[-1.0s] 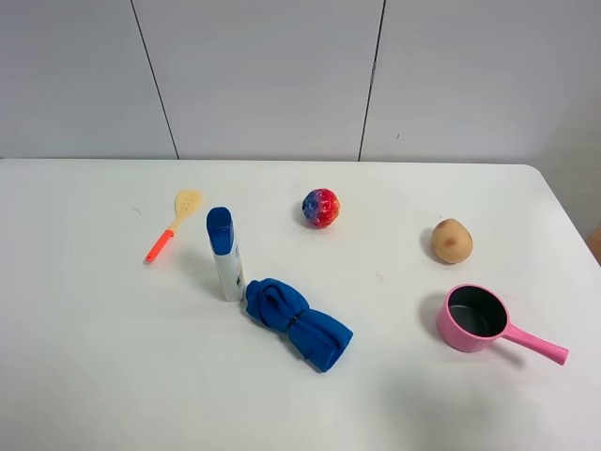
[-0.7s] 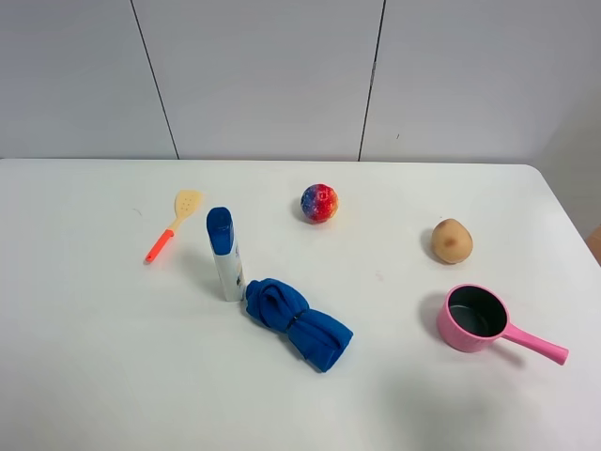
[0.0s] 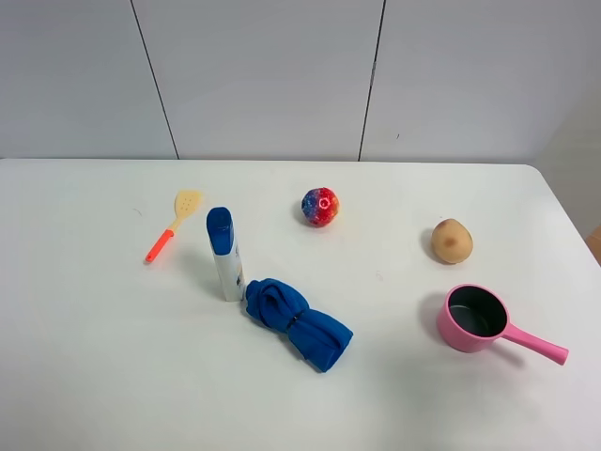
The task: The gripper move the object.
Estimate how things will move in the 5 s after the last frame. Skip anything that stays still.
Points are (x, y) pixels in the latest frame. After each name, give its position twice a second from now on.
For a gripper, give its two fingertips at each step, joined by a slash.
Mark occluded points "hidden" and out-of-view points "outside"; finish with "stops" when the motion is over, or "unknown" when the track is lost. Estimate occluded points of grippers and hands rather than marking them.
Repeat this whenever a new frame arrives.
tan potato: (452, 241) (452, 241) (452, 241) (447, 243) (442, 245) (449, 230) (459, 212) (484, 257) (509, 311) (509, 305) (488, 313)
black robot gripper: outside (535, 195)/(539, 191) (467, 233)/(470, 226) (445, 236)/(453, 228) (422, 238)/(435, 230) (430, 221)/(443, 211) (438, 202)/(452, 189) (461, 245)/(475, 233) (484, 295)/(499, 284) (482, 290)/(498, 281) (467, 295)/(491, 291)

